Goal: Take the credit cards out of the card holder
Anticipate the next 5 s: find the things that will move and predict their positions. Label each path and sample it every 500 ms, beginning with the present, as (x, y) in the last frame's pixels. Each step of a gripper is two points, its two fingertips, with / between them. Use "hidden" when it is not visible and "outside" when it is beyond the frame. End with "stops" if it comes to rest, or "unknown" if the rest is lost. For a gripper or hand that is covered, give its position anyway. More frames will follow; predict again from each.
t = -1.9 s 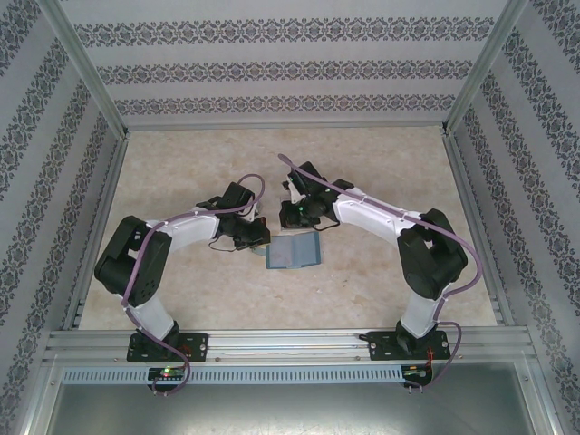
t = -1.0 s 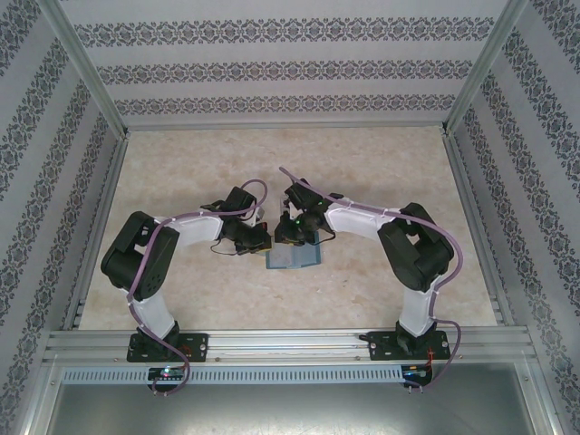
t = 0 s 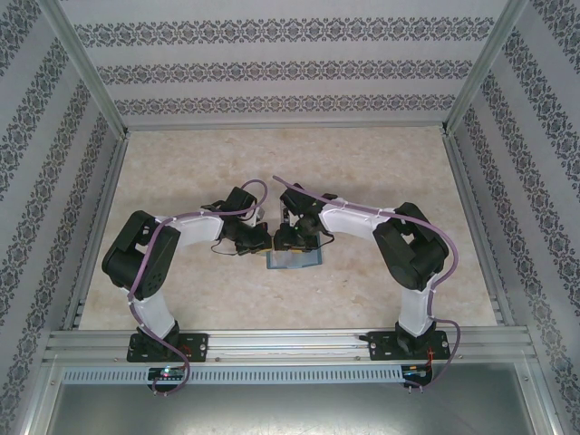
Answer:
robot's right gripper: (280, 249)/(293, 250) (278, 249)/(296, 250) (283, 246)/(291, 247) (279, 248)/(286, 249) (278, 247)/(292, 248) (283, 248)/(296, 248) (291, 249)/(293, 249) (290, 245)/(294, 245) (298, 241)/(300, 241) (311, 242)/(312, 242) (314, 249)/(319, 249)

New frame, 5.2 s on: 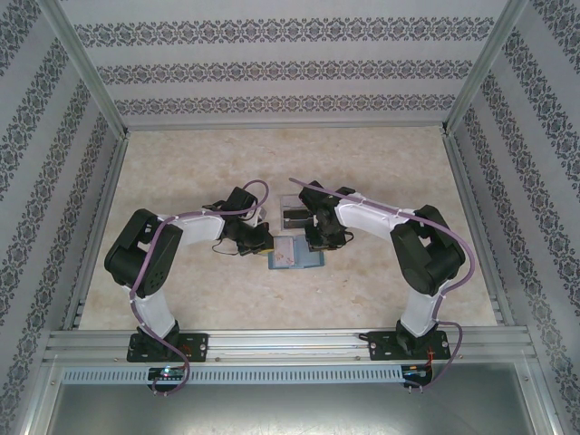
robot's right gripper: (316, 249)/(323, 249) (309, 242)/(317, 242) (287, 238)/(294, 239) (291, 248)/(299, 250) (292, 248)/(300, 250) (284, 243)/(291, 245) (286, 246)/(292, 249) (289, 245)/(296, 248) (291, 247)/(300, 249) stops

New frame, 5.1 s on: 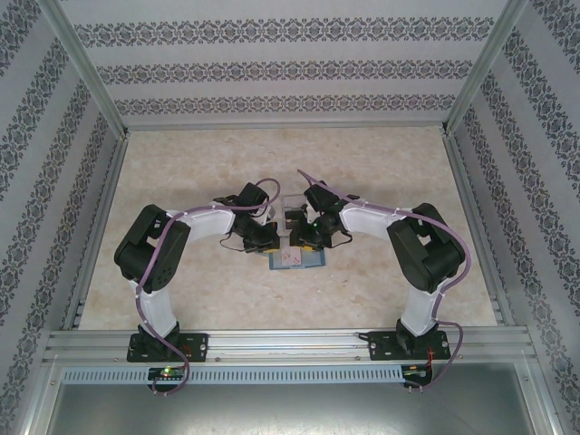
pink floral credit card: (291, 251) (289, 251) (291, 250) (298, 250) (304, 248) (304, 248) (304, 248) (304, 248) (304, 248) (304, 246) (305, 244)
robot's right gripper: (292, 246)/(301, 248) (292, 246)/(297, 247) (296, 244)/(297, 245) (307, 243)/(308, 243) (310, 241)/(311, 242) (308, 241)/(311, 241) (299, 243)/(304, 243) (300, 244)/(304, 244) (301, 244)/(303, 245) (302, 243)/(303, 243) (304, 238)/(305, 238)

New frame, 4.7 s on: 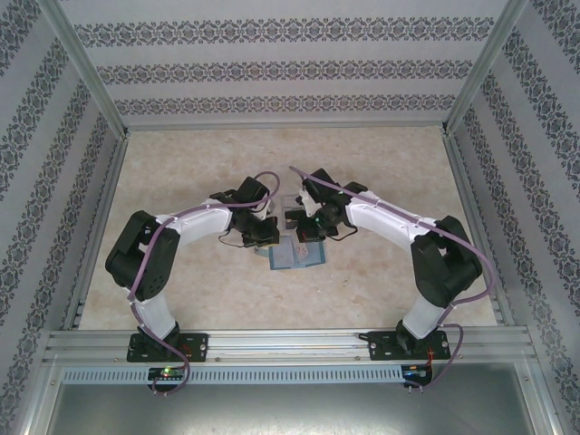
pink floral credit card: (304, 245) (306, 243) (310, 236) (310, 219) (307, 202) (302, 199) (299, 200) (299, 201) (299, 200) (298, 201) (298, 205)
robot's left gripper: (277, 243)/(277, 243) (277, 243)/(277, 243) (274, 248)/(274, 248) (268, 253)/(268, 253) (264, 255)/(264, 255) stops
robot's right gripper: (301, 240)/(302, 240) (307, 239)/(308, 238) (315, 239)/(315, 238) (311, 222)/(311, 222) (306, 198)/(306, 197) (302, 195)/(302, 195) (301, 199)/(301, 198) (301, 201)/(301, 200) (301, 196)/(301, 195) (299, 201)/(299, 200) (299, 206)/(299, 205)

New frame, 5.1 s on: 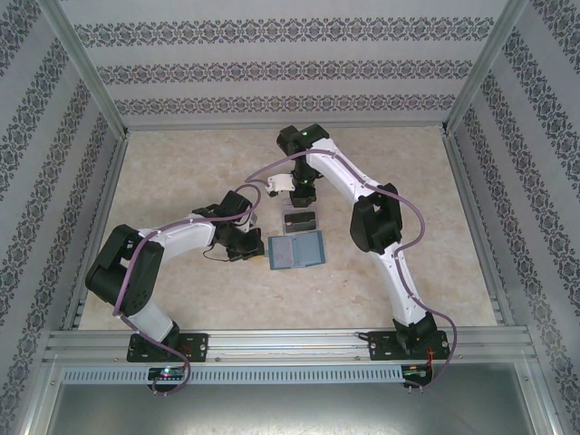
robot's right gripper: (300, 207)/(300, 204) (300, 191)/(300, 186) (302, 195)/(304, 192) (300, 220)/(301, 220) (282, 240)/(286, 240) (280, 251)/(286, 251) (280, 251)/(292, 252) (281, 252)/(297, 252) (281, 253)/(297, 252) (286, 253)/(297, 252) (290, 252)/(296, 252)

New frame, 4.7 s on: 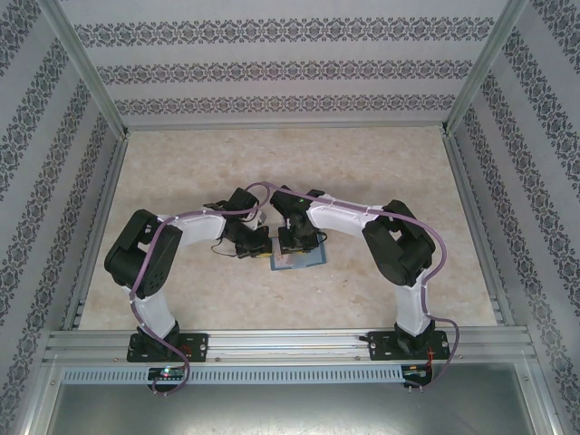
robot's left gripper: (271, 254)/(271, 253) (271, 253)/(271, 253) (282, 252)/(283, 252) (283, 253)/(283, 253) (283, 253)/(283, 253) (293, 244)/(293, 244) (304, 245)/(304, 245) (303, 245)/(303, 245) (287, 244)/(287, 244) (282, 252)/(282, 252) (282, 256)/(282, 256)
robot's right gripper: (288, 253)/(297, 252) (290, 250)/(295, 250) (291, 249)/(295, 249) (301, 247)/(311, 246) (318, 243)/(326, 242) (318, 244)/(326, 243) (323, 242)/(331, 242) (307, 241)/(314, 242) (295, 244)/(301, 246) (298, 250)/(302, 251) (299, 250)/(304, 252)

